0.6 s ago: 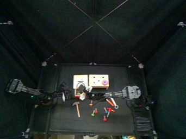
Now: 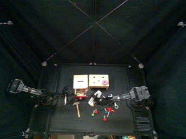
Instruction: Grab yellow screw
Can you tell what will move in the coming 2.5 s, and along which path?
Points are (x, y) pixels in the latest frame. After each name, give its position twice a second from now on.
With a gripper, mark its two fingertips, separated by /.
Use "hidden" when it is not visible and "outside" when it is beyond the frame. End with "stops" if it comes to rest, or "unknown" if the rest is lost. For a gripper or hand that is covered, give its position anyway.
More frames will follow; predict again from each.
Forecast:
yellow screw: (93, 104) (93, 104) (93, 104) (94, 103) (95, 103) (96, 102)
robot's left gripper: (77, 95)/(77, 101) (86, 99)/(85, 106) (90, 101)/(89, 107) (94, 102)/(92, 107) (96, 102)/(94, 108) (98, 99)/(96, 105)
robot's right gripper: (89, 99)/(92, 95) (97, 101)/(100, 97) (101, 97)/(104, 94) (102, 97)/(106, 95) stops

